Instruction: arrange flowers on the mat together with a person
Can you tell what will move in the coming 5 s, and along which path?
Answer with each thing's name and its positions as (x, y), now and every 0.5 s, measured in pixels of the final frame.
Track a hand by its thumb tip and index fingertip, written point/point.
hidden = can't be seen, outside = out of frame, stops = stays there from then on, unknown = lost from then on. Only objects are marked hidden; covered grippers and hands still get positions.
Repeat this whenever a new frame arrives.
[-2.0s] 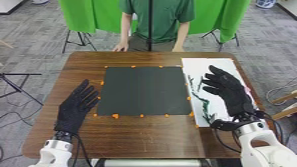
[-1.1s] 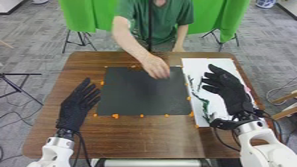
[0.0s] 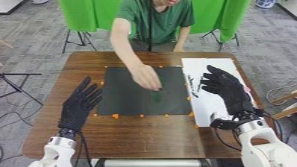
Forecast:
green leafy sprig: (159, 92) (116, 101) stops
branched stem with olive buds: hidden hidden hidden hidden hidden (243, 111) (243, 111) (243, 111) (245, 109) (234, 97) (221, 83)
left robot hand: (78, 91)/(89, 77) (77, 94)/(88, 79) (76, 94)/(86, 79) (75, 93)/(86, 79) (73, 93)/(84, 79) (72, 93)/(83, 79) (72, 94)/(83, 80) stops
right robot hand: (219, 77)/(207, 67) (218, 78)/(207, 68) (217, 79)/(206, 69) (214, 82)/(204, 71) (219, 82)/(214, 73) (232, 89)/(240, 82) (245, 102)/(263, 97) (245, 110)/(260, 105) (243, 113)/(254, 110) (233, 102)/(242, 99) (221, 87)/(229, 85)
human hand on the left: (160, 84)/(160, 89) (118, 93)/(116, 98) (123, 96)/(118, 99) (122, 67)/(118, 74) (122, 40)/(116, 45) (128, 51)/(119, 52) stops

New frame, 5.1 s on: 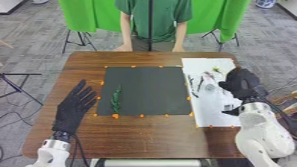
branched stem with olive buds: (218, 80) (185, 88) (153, 95) (140, 98) stops
left robot hand: (74, 95)/(84, 80) (76, 94)/(87, 80) (78, 94)/(89, 80) (79, 94)/(91, 80) (80, 94)/(91, 80) (80, 95)/(91, 80) (76, 95)/(87, 81) (72, 96)/(82, 82) stops
right robot hand: (219, 84)/(226, 82) (186, 90)/(191, 86) (154, 96)/(155, 91) (139, 98)/(141, 92) (136, 96)/(141, 90) (132, 94)/(142, 88) (163, 81)/(166, 68) (224, 73)/(216, 53) (252, 72)/(241, 58) (251, 72)/(240, 58) (253, 75)/(241, 60)
human hand on the left: (129, 51)/(120, 52) (129, 51)/(120, 52) (129, 51)/(120, 52) (129, 51)/(120, 52) (129, 51)/(120, 52) (129, 51)/(120, 52) (129, 51)/(120, 52) (130, 51)/(121, 52) (140, 54)/(134, 56) (163, 61)/(161, 66) (189, 81)/(187, 84)

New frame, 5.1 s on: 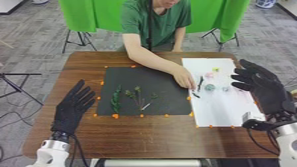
dark forked sprig: (195, 86) (181, 87) (166, 102) (165, 102) (165, 102) (165, 102) (165, 102) (165, 102) (165, 102) (165, 102) hidden
round teal flower: (210, 88) (210, 88) (210, 88) (210, 88) (210, 88) (210, 88) (210, 88) (209, 88) (209, 88) (191, 90) (131, 87)
left robot hand: (72, 95)/(83, 80) (71, 94)/(81, 80) (71, 95)/(81, 81) (71, 96)/(81, 81) (71, 95)/(81, 81) (71, 95)/(81, 80) (71, 95)/(82, 81) (71, 95)/(82, 81) (71, 95)/(82, 80) (65, 93)/(77, 79) (54, 93)/(67, 78)
right robot hand: (253, 76)/(241, 61) (252, 76)/(239, 62) (239, 73)/(228, 60) (235, 70)/(225, 58) (232, 72)/(222, 60) (222, 80)/(215, 66) (205, 91)/(204, 76) (205, 92)/(206, 79) (205, 93)/(207, 83) (192, 92)/(191, 84) (133, 90)/(129, 81)
human hand on the left: (195, 86)/(192, 89) (180, 82)/(178, 86) (167, 98)/(164, 102) (147, 74)/(142, 77) (121, 41)/(116, 45) (126, 50)/(120, 51) stops

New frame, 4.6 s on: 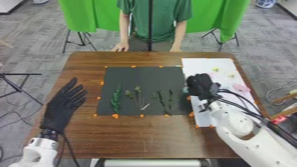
round teal flower: (187, 90) (116, 87) (104, 100) (101, 103) (102, 101) stops
small pale blue flower: (226, 89) (226, 89) (226, 89) (226, 89) (226, 89) (226, 89) hidden hidden hidden hidden (160, 57)
left robot hand: (64, 92)/(75, 78) (51, 93)/(65, 77) (60, 83)/(73, 69) (64, 79)/(77, 66) (64, 79)/(79, 66) (59, 80)/(73, 66) (56, 90)/(67, 75) (58, 91)/(69, 76) (61, 92)/(71, 77) (63, 93)/(74, 78) (64, 94)/(74, 79)
right robot hand: (189, 92)/(187, 84) (119, 89)/(114, 80) (105, 102)/(98, 93) (102, 105)/(94, 94) (104, 103)/(96, 92) (102, 102)/(97, 88) (159, 81)/(152, 68) (184, 80)/(176, 68) (209, 79)/(200, 69) (234, 79)/(224, 70) (237, 82)/(226, 72)
human hand on the left: (126, 50)/(119, 51) (126, 50)/(119, 51) (126, 50)/(119, 51) (126, 50)/(119, 51) (126, 50)/(119, 51) (126, 50)/(119, 51) (123, 48)/(117, 51) (156, 61)/(151, 64) (189, 74)/(185, 78) (221, 87)/(220, 91) (161, 53)/(161, 58)

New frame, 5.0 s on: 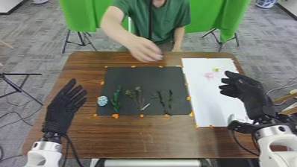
small pale blue flower: (160, 57) (119, 80) stops
large pink flower: hidden hidden hidden hidden (241, 88) (241, 88) (236, 86) (179, 72) (143, 81) (120, 93) (122, 90)
left robot hand: (64, 94)/(74, 79) (64, 94)/(75, 80) (64, 94)/(75, 79) (65, 94)/(75, 79) (64, 94)/(75, 79) (64, 94)/(75, 79) (64, 94)/(75, 79) (66, 95)/(76, 80) (68, 93)/(79, 79) (70, 92)/(81, 77) (70, 91)/(81, 77)
right robot hand: (237, 82)/(226, 72) (233, 80)/(222, 71) (232, 81)/(220, 71) (224, 84)/(220, 69) (235, 86)/(242, 67) (239, 88)/(245, 77) (237, 87)/(241, 79) (184, 75)/(184, 67) (149, 83)/(146, 75) (127, 93)/(121, 84) (128, 90)/(121, 81)
human hand on the left: (161, 53)/(161, 58) (120, 77)/(117, 81) (118, 48)/(113, 55) (131, 43)/(129, 48) (135, 45)/(133, 49) stops

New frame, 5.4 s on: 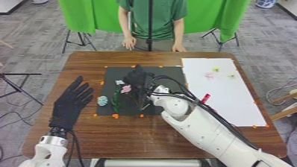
small light pink flower: (209, 75) (209, 75) (209, 75) (209, 75) (209, 75) (209, 75) (209, 75) (207, 73) (190, 76) (164, 83) (148, 87)
right robot hand: (132, 89)/(124, 80) (133, 87)/(125, 78) (133, 81)/(125, 71) (170, 68)/(163, 61) (210, 76)/(200, 70) (229, 85)/(217, 79) (228, 88)/(216, 82) (227, 89)/(215, 83) stops
human hand on the left: (135, 45)/(133, 50) (135, 45)/(133, 50) (135, 45)/(133, 50) (134, 44)/(132, 48) (135, 45)/(133, 49) (118, 42)/(117, 47) (189, 68)/(191, 60) (205, 73)/(207, 67) (190, 73)/(190, 72) (167, 75)/(164, 76) (153, 76)/(148, 79)

